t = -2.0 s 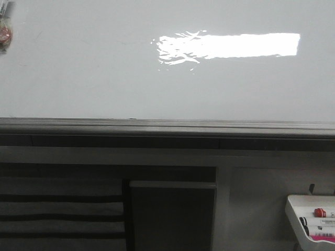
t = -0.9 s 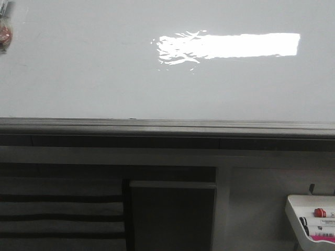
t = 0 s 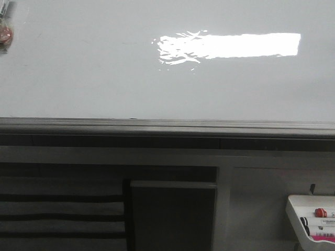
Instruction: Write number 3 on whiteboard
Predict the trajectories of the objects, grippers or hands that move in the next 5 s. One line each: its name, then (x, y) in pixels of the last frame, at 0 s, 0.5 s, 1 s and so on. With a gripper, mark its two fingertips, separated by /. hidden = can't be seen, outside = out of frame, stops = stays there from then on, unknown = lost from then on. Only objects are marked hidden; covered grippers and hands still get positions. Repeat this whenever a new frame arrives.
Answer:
whiteboard marker with taped red magnet: (2, 25) (2, 25) (2, 25) (2, 25) (2, 25) (2, 25) (2, 25) (6, 24) (42, 6) (91, 8) (120, 17)
left gripper: outside outside outside outside outside outside (5, 59)/(7, 39) (4, 53)/(10, 36) (36, 34)/(35, 19) (68, 51)/(71, 31) (88, 69)/(94, 45)

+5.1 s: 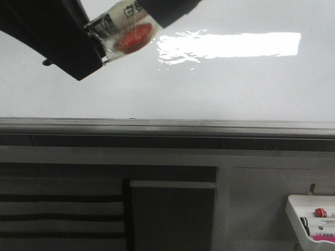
whiteboard marker with taped red magnet: (124, 19) (128, 15) (128, 15) (131, 11) (193, 1) (297, 4) (250, 17) (200, 27) (225, 31) (197, 33) (169, 34)
left gripper: (91, 72)/(97, 48) (96, 68)/(103, 44) (96, 68)/(103, 44) (106, 61)/(103, 33) (121, 48)/(115, 30) (98, 24)/(94, 12) (10, 32)/(9, 17) (17, 23)/(13, 9) (18, 20)/(14, 6) (25, 20)/(20, 7) (32, 21)/(27, 9)
right gripper: (157, 20)/(147, 2) (160, 20)/(150, 1) (160, 20)/(150, 1) (160, 17)/(151, 0) outside (328, 2)/(332, 3) (263, 14)/(276, 19) (208, 22)/(222, 24) (233, 25)/(247, 27) (206, 29)/(218, 29) (179, 33)/(190, 30)

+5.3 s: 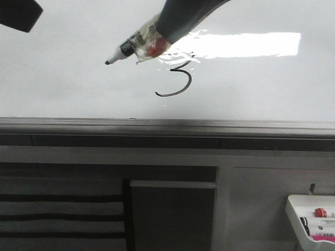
whiteboard marker with taped red magnet: (152, 35) (148, 33) (140, 31) (115, 31) (93, 29) (82, 26) (77, 18) (75, 15) (51, 8) (23, 15) (17, 33)
left gripper: (36, 21)/(30, 9) (53, 54)/(47, 39) (55, 63)/(49, 41) (63, 75)/(55, 34) (61, 69)/(55, 33) (60, 63)/(53, 30) (59, 59)/(49, 26) (58, 62)/(47, 28) (41, 48)/(32, 25) (23, 48)/(18, 25) (22, 64)/(23, 38)
right gripper: (163, 35)/(173, 31) (161, 38)/(169, 28) (155, 38)/(162, 26) (130, 40)/(138, 22) (108, 39)/(117, 19) (97, 37)/(106, 15) (94, 28)/(101, 8) (94, 24)/(101, 4) outside outside outside

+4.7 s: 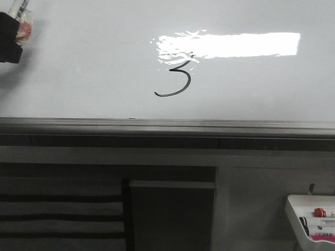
whiteboard marker with taped red magnet: (15, 24) (18, 39) (17, 38) (19, 40) (19, 41) (19, 41) (17, 41) (16, 41) (16, 41) (19, 41) (19, 41)
left gripper: (19, 55)/(16, 27) (24, 69)/(28, 45) (24, 68)/(30, 45) outside outside outside outside outside outside outside outside

